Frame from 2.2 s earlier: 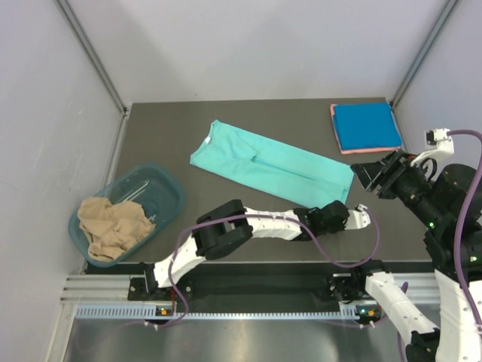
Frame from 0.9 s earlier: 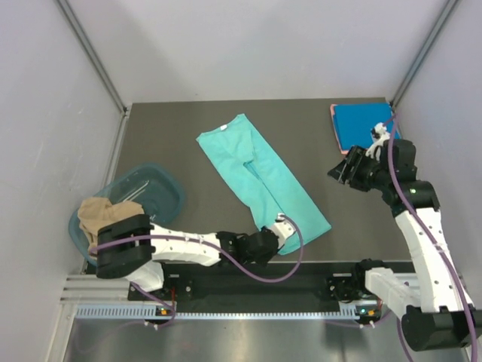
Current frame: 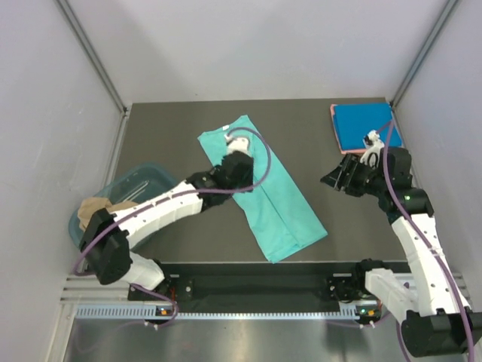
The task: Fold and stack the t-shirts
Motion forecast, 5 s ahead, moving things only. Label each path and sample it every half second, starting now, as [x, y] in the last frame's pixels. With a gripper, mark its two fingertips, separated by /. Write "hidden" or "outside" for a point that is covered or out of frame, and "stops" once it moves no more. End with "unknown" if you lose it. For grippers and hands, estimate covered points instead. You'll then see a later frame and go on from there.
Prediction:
turquoise t-shirt: [261, 186] [261, 186] [262, 186] [262, 185] [261, 184] [256, 178] [253, 172] stops
robot's left gripper: [241, 179]/[251, 180] [205, 153]/[212, 150] [200, 148]/[205, 145] [198, 147]/[203, 144] [203, 138]/[203, 138] [206, 126]/[206, 126] [214, 115]/[214, 115] [205, 125]/[214, 122] [231, 180]/[243, 179] [229, 229]/[241, 229] [225, 236]/[237, 235]
robot's right gripper: [323, 179]/[333, 182] [322, 178]/[332, 180] [323, 178]/[333, 180] [322, 176]/[332, 179] [322, 176]/[332, 180] [317, 173]/[327, 177] [304, 174]/[313, 178] [302, 183]/[312, 187] [296, 212]/[304, 214] [289, 222]/[296, 223] [291, 223]/[293, 223]

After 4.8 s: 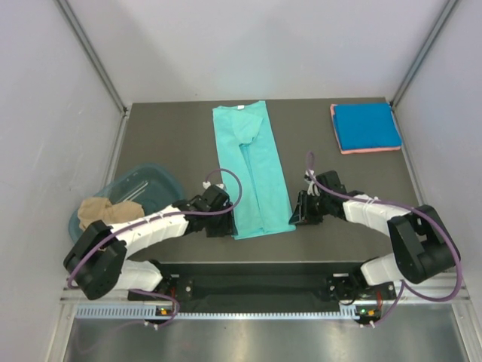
turquoise t-shirt: [252, 171] [252, 171] [252, 171] [254, 177] [255, 183] stops
robot's left gripper: [225, 235]/[237, 233] [226, 235]/[237, 233] [229, 234]/[235, 233] [230, 236]/[230, 236] [216, 241]/[225, 240] [217, 249]/[226, 248] [222, 251]/[226, 250] [221, 249]/[230, 247] [221, 250]/[228, 248] [225, 249]/[225, 249] [228, 245]/[228, 245]
robot's right gripper: [290, 222]/[295, 223] [288, 223]/[292, 224] [289, 224]/[293, 224] [292, 234]/[292, 234] [288, 247]/[291, 247] [290, 248]/[294, 249] [292, 249]/[292, 249] [290, 250]/[290, 250] [289, 250]/[289, 250] [288, 250]/[288, 250] [286, 247]/[286, 247]

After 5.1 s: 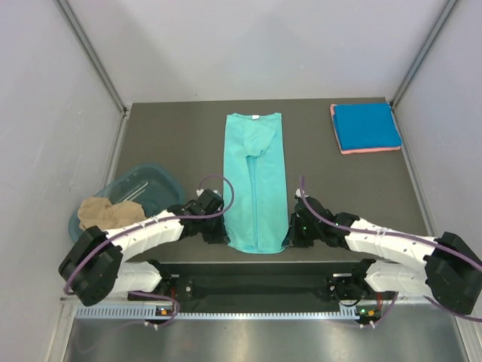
turquoise t-shirt: [255, 184] [255, 174] [255, 164] [253, 159] [254, 155] [252, 153] [252, 152] [252, 152] [252, 152] [254, 157] [258, 171]
robot's left gripper: [229, 241]/[229, 241] [230, 207]/[230, 207] [231, 174]/[231, 174] [228, 160]/[228, 160] [228, 151]/[228, 151] [227, 147]/[227, 147] [220, 141]/[230, 137] [218, 162]/[229, 160] [221, 170]/[233, 168] [226, 177]/[226, 177] [227, 206]/[227, 206]
robot's right gripper: [283, 243]/[283, 243] [278, 210]/[278, 210] [277, 180]/[277, 180] [278, 166]/[278, 166] [276, 156]/[276, 156] [275, 154]/[275, 154] [274, 139]/[282, 141] [282, 174]/[292, 175] [276, 186]/[283, 188] [281, 191]/[281, 191] [292, 212]/[292, 212]

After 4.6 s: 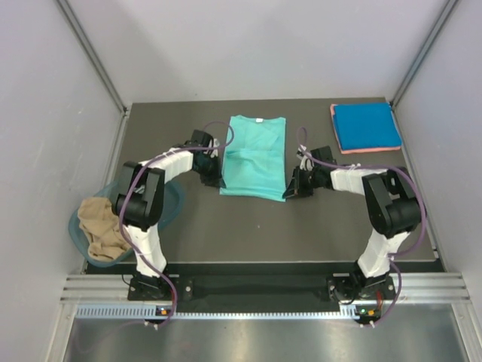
turquoise t-shirt: [255, 159] [259, 176] stops
robot's left gripper: [225, 187]/[225, 187] [228, 209]/[228, 209] [225, 190]/[231, 189] [227, 182]/[236, 182] [228, 177]/[238, 178] [235, 177]/[235, 177] [232, 174]/[232, 174] [232, 172]/[232, 172] [225, 167]/[231, 167] [227, 214]/[233, 214] [224, 211]/[230, 210]
robot's right gripper: [284, 196]/[284, 196] [293, 214]/[293, 214] [297, 205]/[303, 206] [289, 177]/[295, 177] [286, 176]/[290, 175] [287, 175]/[288, 175] [290, 172]/[290, 172] [291, 171]/[291, 171] [292, 167]/[295, 167] [278, 211]/[281, 211] [281, 212]/[283, 212]

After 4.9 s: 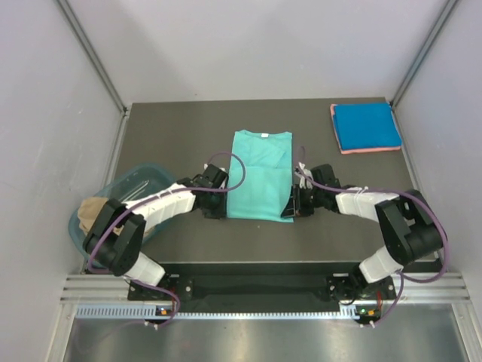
robot's left gripper: [221, 217]/[226, 217] [235, 207]/[241, 207] [228, 219]/[234, 218] [233, 184]/[241, 182] [229, 178]/[237, 176] [222, 174]/[232, 172] [217, 218]/[226, 216] [219, 218]/[228, 216] [221, 215]/[229, 214] [225, 220]/[225, 220] [224, 229]/[232, 227]
robot's right gripper: [281, 215]/[283, 215] [262, 208]/[262, 208] [266, 222]/[266, 222] [255, 176]/[256, 176] [268, 177]/[268, 177] [276, 170]/[283, 172] [295, 212]/[304, 214] [291, 215]/[299, 217] [287, 216]/[291, 217] [291, 218]/[291, 218] [293, 224]/[298, 226]

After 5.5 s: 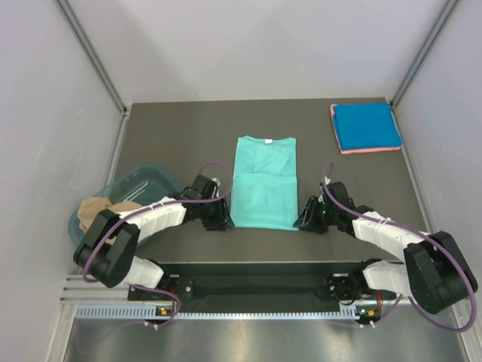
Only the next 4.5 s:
turquoise t-shirt: [265, 184] [265, 184] [265, 184] [263, 186] [261, 189] [261, 191] [262, 194] [266, 198] [265, 195] [266, 187]
robot's left gripper: [226, 229]/[234, 227] [233, 226]/[234, 225] [233, 225]/[233, 225] [229, 226]/[229, 226] [226, 230]/[226, 230] [225, 231]/[225, 231] [228, 232]/[228, 232] [231, 235]/[231, 235] [230, 228]/[230, 228] [231, 209]/[231, 209]
robot's right gripper: [295, 225]/[301, 228] [294, 224]/[300, 227] [294, 226]/[298, 229] [290, 228]/[296, 231] [288, 232]/[293, 235] [289, 237]/[291, 238] [297, 242]/[297, 242] [305, 244]/[305, 244] [305, 233]/[305, 233] [306, 210]/[306, 210]

